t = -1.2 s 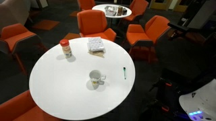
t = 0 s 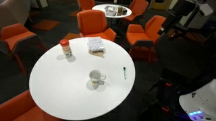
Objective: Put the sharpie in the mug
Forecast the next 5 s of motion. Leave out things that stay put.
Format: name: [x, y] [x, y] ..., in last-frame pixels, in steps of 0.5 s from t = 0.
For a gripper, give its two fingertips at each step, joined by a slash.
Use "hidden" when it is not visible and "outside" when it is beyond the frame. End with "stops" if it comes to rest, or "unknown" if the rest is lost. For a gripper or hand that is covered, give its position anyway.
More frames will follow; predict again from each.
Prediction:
green sharpie marker: [125, 73] [125, 73] [125, 73] [125, 73] [125, 73] [125, 73] [125, 73] [123, 73] [120, 72] [115, 66] [110, 64]
gripper: [164, 32]/[159, 34] [150, 48]/[143, 50] [141, 56]/[132, 57] [136, 63]/[127, 65] [132, 67]/[123, 68] [128, 69]/[119, 69] [125, 69]/[121, 69] [124, 69]/[123, 69] [120, 67]/[119, 67] [115, 60]/[114, 60] [109, 58]/[108, 58]

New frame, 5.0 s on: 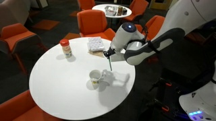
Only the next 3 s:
green sharpie marker: [110, 64] [104, 65] [99, 65] [96, 69] [94, 73] stops
gripper: [109, 58]/[108, 58] [102, 56]/[101, 57] [96, 58]/[95, 59] [93, 63]/[92, 64] [93, 66]/[90, 68] [97, 60]/[87, 66] [108, 52]/[99, 59]

